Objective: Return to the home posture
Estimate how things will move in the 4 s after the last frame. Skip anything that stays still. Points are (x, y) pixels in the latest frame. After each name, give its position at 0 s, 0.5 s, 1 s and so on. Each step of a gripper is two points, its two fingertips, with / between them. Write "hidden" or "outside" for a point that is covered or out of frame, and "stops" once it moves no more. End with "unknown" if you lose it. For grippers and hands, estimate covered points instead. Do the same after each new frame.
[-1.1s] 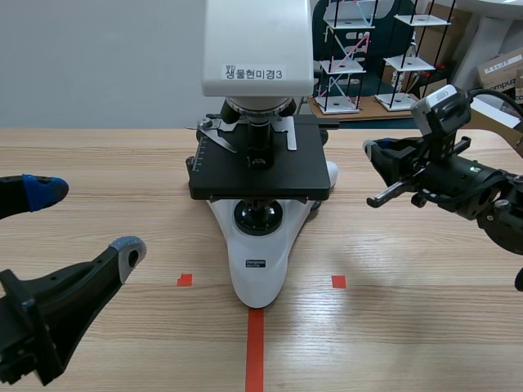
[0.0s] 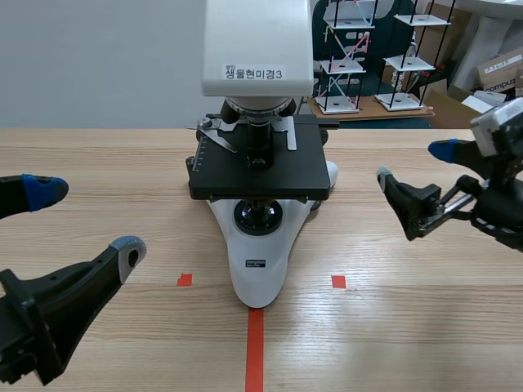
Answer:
robot's right gripper: (389, 172)/(438, 148) (414, 234)/(483, 180) (414, 243)/(488, 180) (414, 252)/(486, 190) (415, 239)/(489, 176) stops

